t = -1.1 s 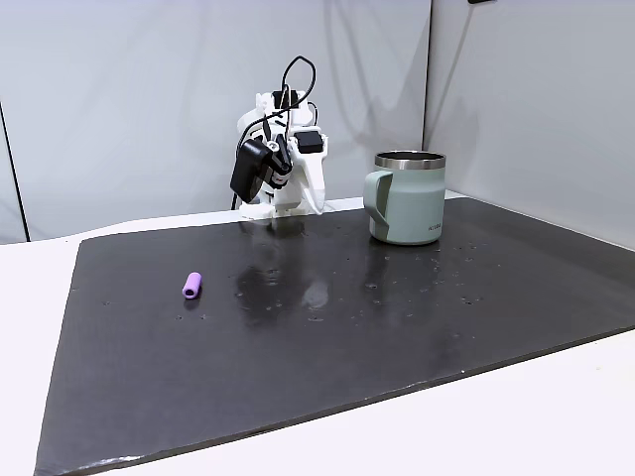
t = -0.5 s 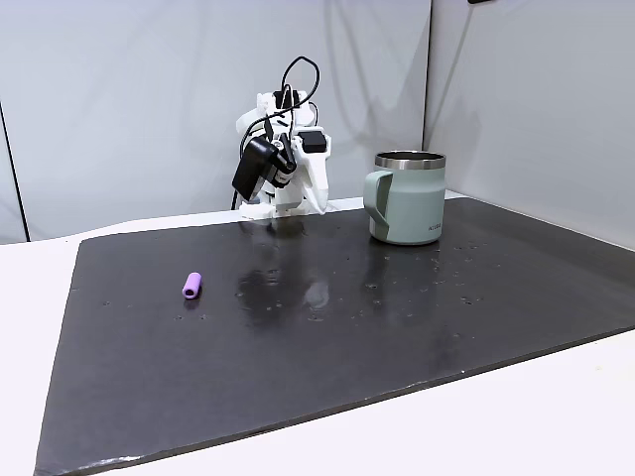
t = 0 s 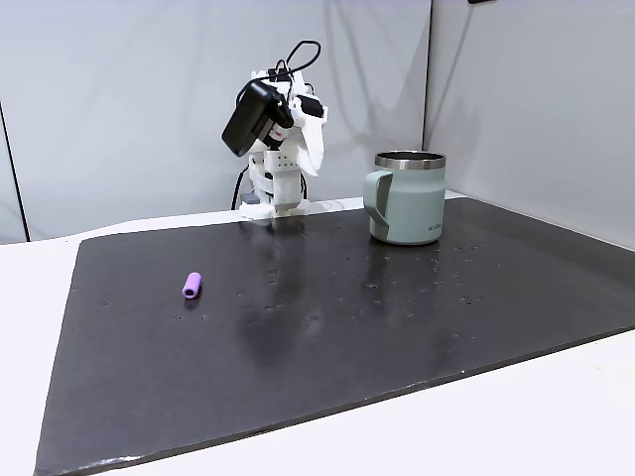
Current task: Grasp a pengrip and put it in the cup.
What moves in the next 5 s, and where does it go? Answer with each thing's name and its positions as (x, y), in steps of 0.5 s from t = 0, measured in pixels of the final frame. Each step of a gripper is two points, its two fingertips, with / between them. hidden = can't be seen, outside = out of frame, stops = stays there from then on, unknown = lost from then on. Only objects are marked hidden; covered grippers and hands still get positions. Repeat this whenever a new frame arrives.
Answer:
purple pen grip: (192, 286) (192, 286) (192, 286) (192, 286) (192, 286) (192, 286) (192, 286) (192, 286) (192, 286) (206, 285) (204, 280)
white robot gripper: (312, 176)/(316, 174) (283, 139)/(287, 139) (235, 126)/(239, 126) (200, 145)/(204, 143) (176, 175)/(185, 173) (157, 210)/(182, 209) (160, 251)/(212, 254) (159, 267)/(211, 271) (168, 286)/(218, 291) (183, 291)/(228, 295) (188, 289)/(212, 289)

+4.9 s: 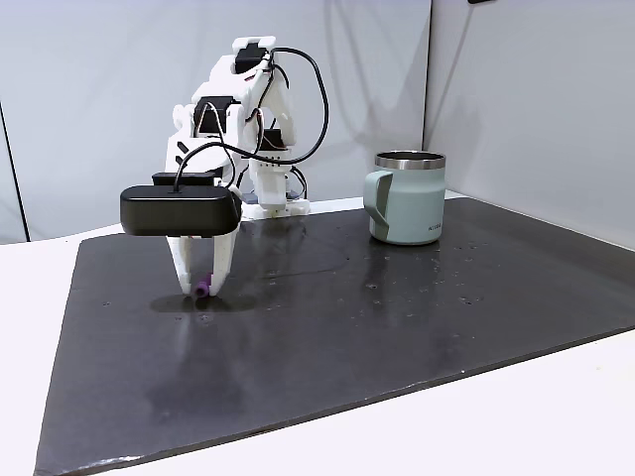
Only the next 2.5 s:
purple pen grip: (204, 286) (202, 259) (236, 203) (302, 124) (376, 106) (402, 110)
white robot gripper: (187, 294)/(213, 295) (193, 269)/(209, 266) (229, 212)/(239, 208) (291, 130)/(300, 126) (371, 111)/(380, 107) (401, 117)/(409, 113)

